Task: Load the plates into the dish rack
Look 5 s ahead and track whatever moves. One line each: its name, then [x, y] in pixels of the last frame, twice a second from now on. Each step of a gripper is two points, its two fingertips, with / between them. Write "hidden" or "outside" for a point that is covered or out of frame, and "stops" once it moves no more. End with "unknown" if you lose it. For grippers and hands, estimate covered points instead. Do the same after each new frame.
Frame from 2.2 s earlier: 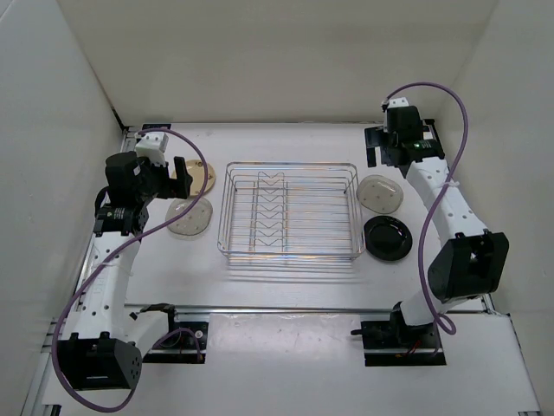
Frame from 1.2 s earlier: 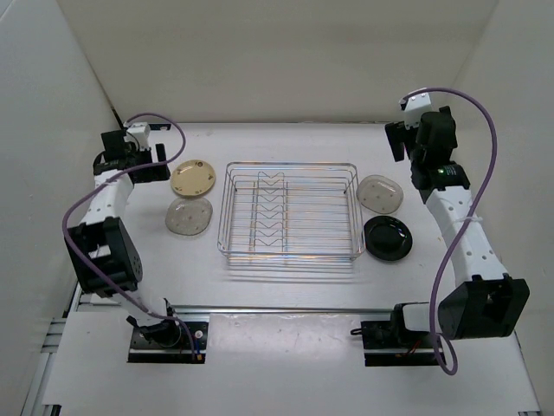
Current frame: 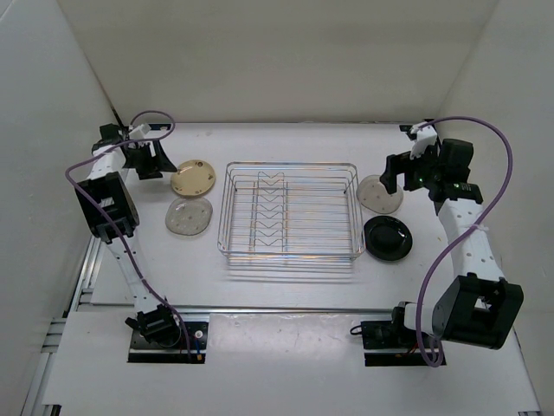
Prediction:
cream patterned plate: [193, 178] [193, 178] [193, 178] [193, 175] [189, 169] [186, 163] [201, 131] [239, 127] hidden hidden hidden
robot's left gripper: [162, 176]/[176, 170] [166, 178]/[178, 173] [173, 178]/[182, 175] [176, 178]/[182, 176] [177, 180]/[178, 179] [170, 163]/[171, 163] [176, 110]/[177, 111] [231, 109]/[232, 111] [262, 121]/[262, 123] [273, 136]/[273, 137] [269, 148]/[269, 150]
robot's right gripper: [381, 177]/[409, 168] [381, 179]/[408, 170] [382, 178]/[409, 170] [385, 178]/[411, 169] [386, 179]/[412, 171] [385, 185]/[411, 177] [383, 192]/[408, 183] [384, 193]/[409, 185] stops

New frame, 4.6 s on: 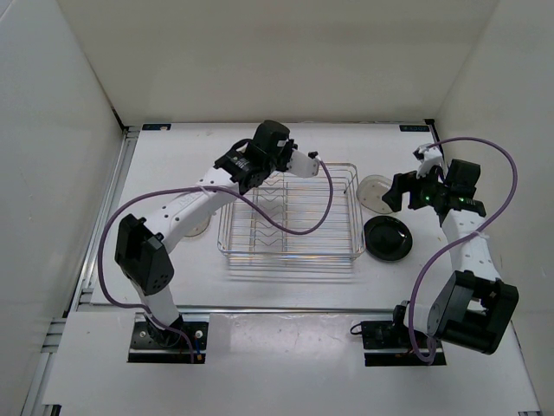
cream patterned plate: hidden hidden hidden hidden [266, 169] [267, 171] [269, 172] [271, 174] [271, 176] stops
robot's left gripper: [270, 142]/[270, 143] [270, 149]/[270, 150] [273, 153]/[273, 154] [274, 151]/[274, 153] [278, 153]/[278, 155] [280, 156]/[280, 157] [279, 160]/[279, 162] [279, 160]/[279, 161] [278, 167]/[277, 168] [276, 154]/[273, 175] [231, 120]/[242, 148]
robot's right gripper: [384, 196]/[408, 188] [384, 196]/[408, 189] [384, 196]/[409, 188] [384, 196]/[408, 188] [386, 196]/[410, 188] [387, 196]/[411, 188] [389, 196]/[413, 189] [391, 196]/[415, 189] [393, 196]/[416, 189] [396, 197]/[421, 192] [407, 203]/[423, 206]

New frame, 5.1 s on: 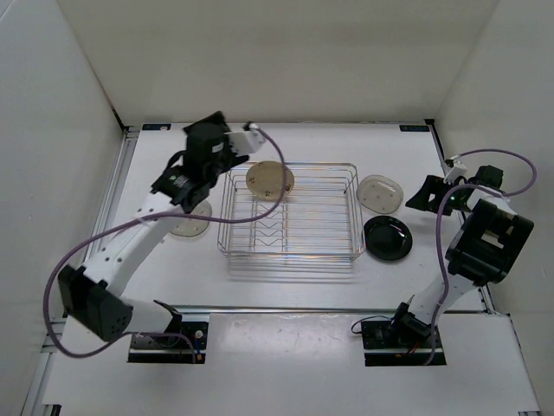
clear glass plate: [380, 193] [380, 193] [378, 194] [375, 197] [373, 201] [367, 180] [358, 137] [333, 112] [283, 153] [275, 171] [267, 172]
black plate: [388, 238] [388, 238] [388, 238] [390, 244] [391, 249] stops
robot's left gripper: [201, 123]/[218, 149] [147, 168]/[175, 183] [146, 174]/[176, 187] [146, 175]/[176, 188] [142, 176]/[173, 188] [140, 176]/[172, 188] [139, 177]/[172, 188] [143, 193]/[175, 203] stops
robot's right gripper: [407, 203]/[422, 207] [407, 192]/[420, 196] [385, 190]/[397, 193] [389, 194]/[396, 196] [391, 199]/[391, 199] [399, 197]/[399, 197] [433, 121]/[433, 121] [340, 102]/[340, 102] [293, 136]/[293, 136] [284, 153]/[284, 153] [276, 146]/[276, 146]

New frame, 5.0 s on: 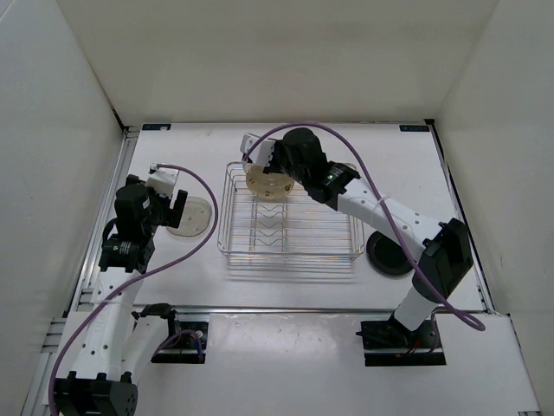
clear glass plate: [267, 172] [268, 173] [269, 175] [269, 177] [269, 178] [269, 180] [269, 183] stops
robot's right gripper: [276, 147]/[276, 147] [275, 148]/[275, 148] [274, 147]/[274, 147] [278, 153]/[278, 153] [277, 152]/[277, 152] [274, 166]/[274, 166] [275, 174]/[275, 174] [274, 174]/[274, 174] [271, 174]/[271, 174] [271, 179]/[273, 173] [276, 166]/[283, 144]

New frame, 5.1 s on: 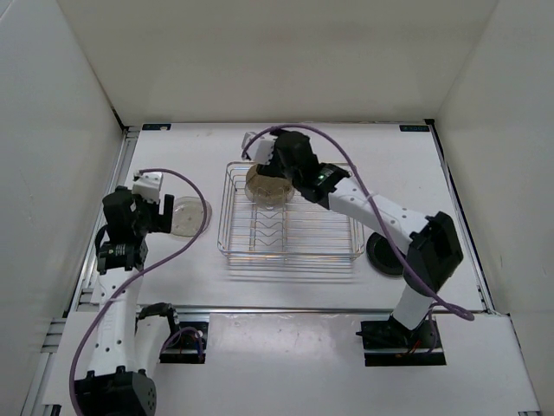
clear glass plate: [189, 216] [189, 216] [189, 216] [189, 216] [189, 216] [189, 216] [189, 216] [189, 216] [189, 216] [188, 215] [181, 205]
robot's left gripper: [136, 206]/[167, 212] [142, 237]/[164, 234] [144, 224]/[163, 221] [150, 218]/[166, 215] [161, 216]/[176, 213] [163, 217]/[175, 214] [163, 220]/[176, 218] [166, 219]/[177, 217] [171, 221]/[175, 220] [172, 223]/[173, 223] [159, 204]/[160, 204]
robot's right gripper: [283, 157]/[292, 134] [373, 152]/[396, 134] [379, 194]/[400, 181] [383, 200]/[404, 189] [385, 202]/[407, 193] [387, 201]/[409, 192] [389, 200]/[411, 191] [392, 199]/[414, 191] stops

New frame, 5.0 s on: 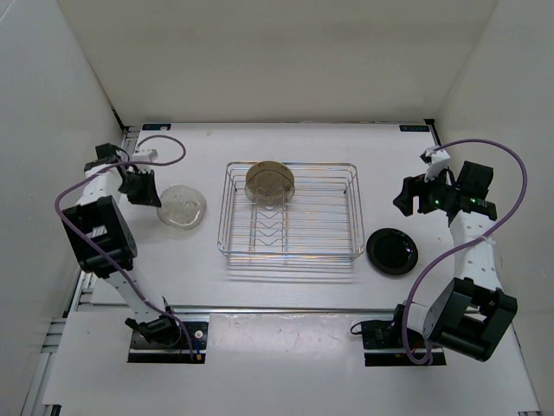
clear glass plate: [182, 206] [167, 161] [199, 140] [240, 144] [260, 165] [268, 180] [267, 191] [268, 199] [269, 203] stops
robot's left gripper: [159, 204]/[160, 204] [136, 160]/[137, 160] [178, 125]/[179, 126] [226, 127]/[226, 129] [253, 147]/[253, 149] [262, 165]/[262, 166] [265, 170]/[265, 171] [266, 182]/[266, 183] [269, 190]/[269, 191] [269, 194]/[269, 195] [266, 192]/[266, 206]
robot's right gripper: [394, 200]/[416, 192] [393, 203]/[415, 195] [392, 207]/[414, 199] [392, 207]/[414, 199] [397, 206]/[419, 199] [398, 206]/[421, 199] [398, 206]/[421, 199] [399, 206]/[421, 200] [403, 204]/[426, 198] [405, 207]/[428, 201] [401, 225]/[423, 219]

